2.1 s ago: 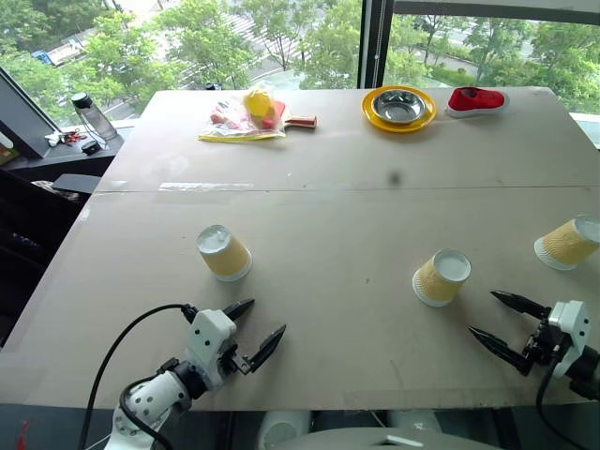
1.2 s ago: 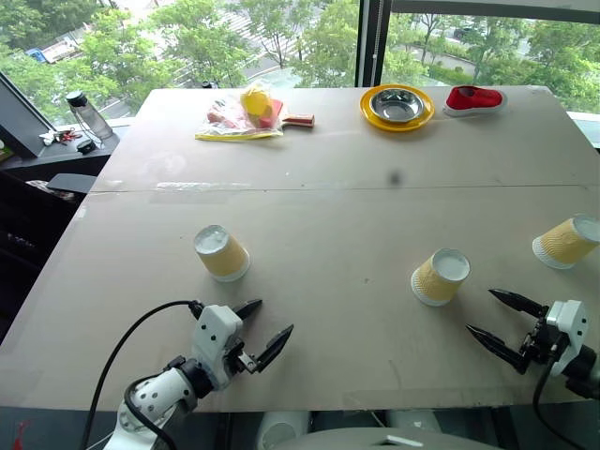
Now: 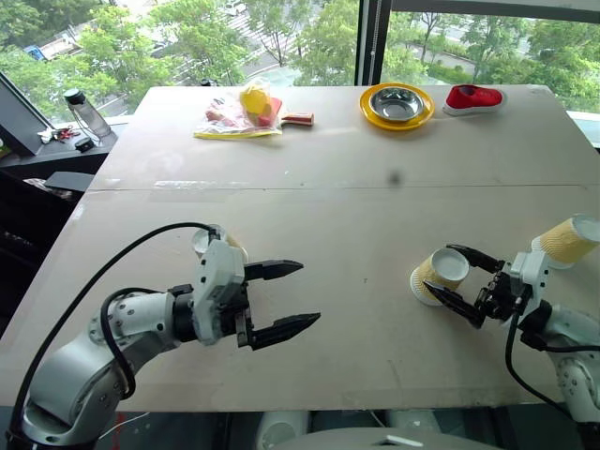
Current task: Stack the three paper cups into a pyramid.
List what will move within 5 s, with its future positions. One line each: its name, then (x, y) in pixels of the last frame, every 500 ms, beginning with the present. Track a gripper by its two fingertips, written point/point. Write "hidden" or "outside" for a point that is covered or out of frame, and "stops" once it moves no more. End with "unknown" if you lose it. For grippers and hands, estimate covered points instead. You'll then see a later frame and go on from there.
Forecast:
yellow paper cup: (441, 278) (416, 242) (353, 205) (338, 202) stops
yellow paper cup: (567, 240) (567, 240) (567, 240) (567, 240) (567, 240) (567, 240) (567, 239) (563, 236) (533, 224) (434, 196) (378, 197)
left gripper: (304, 265)/(321, 314) (301, 246)/(324, 291) (278, 223)/(313, 250) (287, 218)/(323, 244) (339, 198)/(368, 235) (377, 190)/(402, 230) (379, 190)/(405, 229) (382, 192)/(407, 233) (373, 195)/(399, 235) (330, 202)/(365, 234) (294, 213)/(335, 236)
right gripper: (423, 281)/(446, 246) (403, 242)/(425, 217) (337, 200)/(360, 178) (337, 193)/(364, 166) (436, 182)/(476, 161) (551, 195)/(598, 196) (553, 208)/(596, 207) (553, 212)/(586, 210) (528, 203)/(558, 199) (422, 182)/(450, 169) (361, 187)/(385, 167)

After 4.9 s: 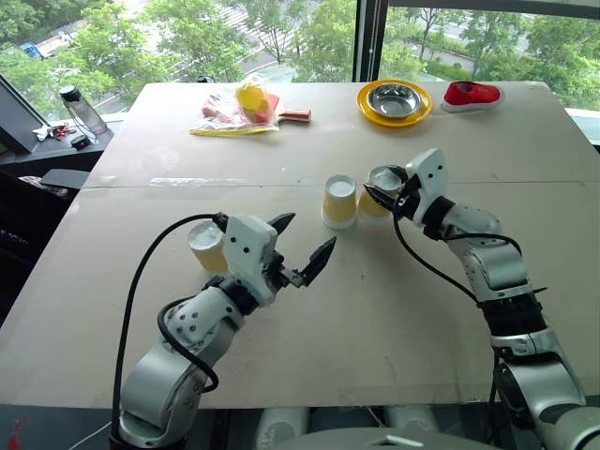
yellow paper cup: (380, 195) (371, 206) stops
yellow paper cup: (221, 253) (221, 253) (221, 253) (221, 253) (221, 253) (221, 253) (218, 247) (304, 135) (367, 158) (363, 156) (358, 168)
left gripper: (295, 214)/(336, 236) (289, 212)/(330, 235) (262, 218)/(308, 236) (225, 217)/(277, 226) (204, 226)/(255, 228) (187, 233)/(238, 230) (191, 232)/(231, 227) (286, 106)/(321, 122) (367, 124)/(388, 152) (362, 122)/(384, 149) (359, 136)/(379, 162)
right gripper: (364, 185)/(387, 167) (350, 195)/(377, 169) (362, 183)/(392, 153) (377, 214)/(399, 176) (386, 251)/(399, 205) (394, 282)/(398, 228) (393, 283)/(398, 229) (415, 243)/(434, 199) (421, 234)/(450, 199) (427, 226)/(459, 193) (427, 226)/(459, 194)

